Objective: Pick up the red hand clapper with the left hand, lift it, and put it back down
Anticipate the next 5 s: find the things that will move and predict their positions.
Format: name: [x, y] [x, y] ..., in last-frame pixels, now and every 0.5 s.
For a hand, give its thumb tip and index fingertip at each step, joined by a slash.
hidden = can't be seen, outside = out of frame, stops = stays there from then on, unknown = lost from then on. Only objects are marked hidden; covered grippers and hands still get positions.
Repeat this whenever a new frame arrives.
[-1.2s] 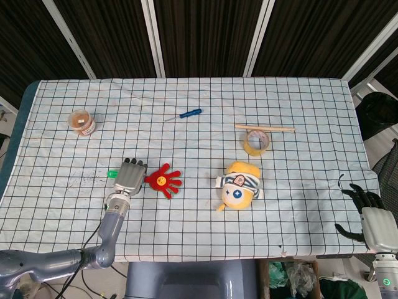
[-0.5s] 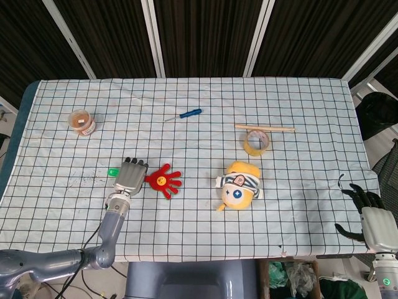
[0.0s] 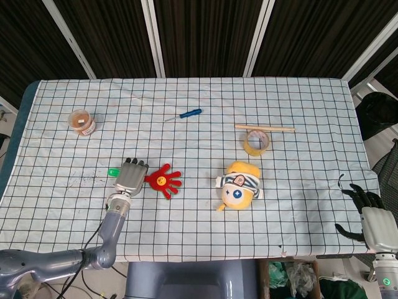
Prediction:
red hand clapper: [150, 179] [150, 179] [150, 178] [151, 177] [152, 176] [159, 172] [168, 169] [174, 166] [172, 168] [172, 169] [169, 169]
left hand: [140, 183]/[146, 167] [140, 182]/[146, 167] [140, 182]/[146, 169] [142, 182]/[146, 171] [144, 182]/[147, 172] [152, 180]/[154, 170] [161, 177]/[162, 167] [168, 175]/[168, 165] [166, 176]/[167, 166] [167, 177]/[168, 166] [165, 179]/[165, 168]

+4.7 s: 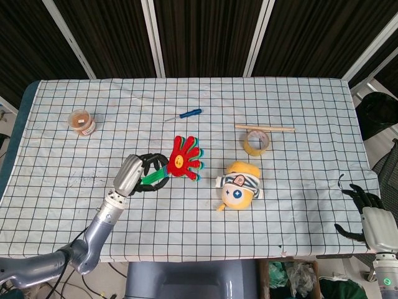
red hand clapper: [172, 166] [167, 171] [168, 181] [174, 171] [164, 168] [164, 181] [159, 167] [160, 165] [162, 180] [154, 189] [149, 189]
left hand: [168, 177]/[168, 166] [162, 181]/[163, 169] [159, 186]/[162, 176] [169, 186]/[169, 174] [160, 183]/[159, 170] [154, 186]/[158, 176] [154, 182]/[158, 176] [155, 182]/[158, 176] [153, 189]/[155, 178] [145, 194]/[150, 184] [140, 195]/[145, 185]

